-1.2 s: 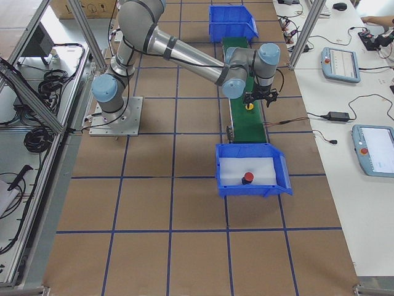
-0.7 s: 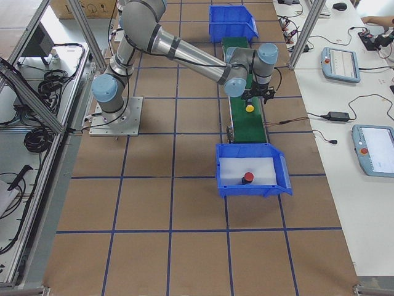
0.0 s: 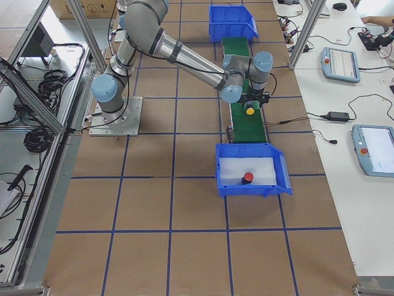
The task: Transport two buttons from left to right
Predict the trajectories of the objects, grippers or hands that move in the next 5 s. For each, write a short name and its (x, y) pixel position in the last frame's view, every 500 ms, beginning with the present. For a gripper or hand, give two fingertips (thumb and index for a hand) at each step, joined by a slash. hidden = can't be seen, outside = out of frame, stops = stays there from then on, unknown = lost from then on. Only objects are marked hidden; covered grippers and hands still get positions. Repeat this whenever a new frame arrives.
yellow push button: (249, 107) (251, 108) (251, 110) (249, 114) (246, 132) (242, 156) (239, 162) (236, 168) (233, 172) stops
human hand: (364, 22)/(361, 20) (364, 22)/(361, 20) (366, 25)/(363, 23) (370, 32)/(366, 31) (370, 35)/(366, 34) (369, 34)/(364, 34) (367, 30)/(363, 29) (366, 25)/(362, 24) (364, 22)/(361, 20) stops
robot's right gripper: (243, 106)/(260, 107) (247, 110)/(256, 110) (250, 109)/(256, 108) (246, 108)/(253, 107) (241, 131)/(248, 130) (238, 156)/(246, 156) (234, 171)/(241, 170) (232, 173)/(239, 173) (229, 172)/(236, 172) (227, 172)/(238, 172) (226, 167)/(245, 166)

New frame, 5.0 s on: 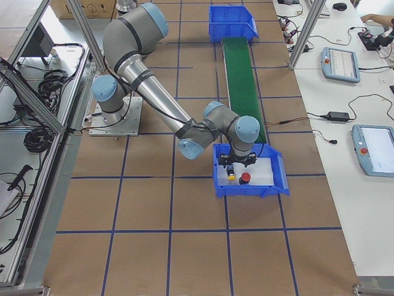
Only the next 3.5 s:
robot's right gripper: (226, 167)/(245, 167) (223, 144)/(245, 143) (211, 102)/(233, 105) (209, 66)/(228, 74) (214, 46)/(224, 56) (220, 39)/(223, 50) stops

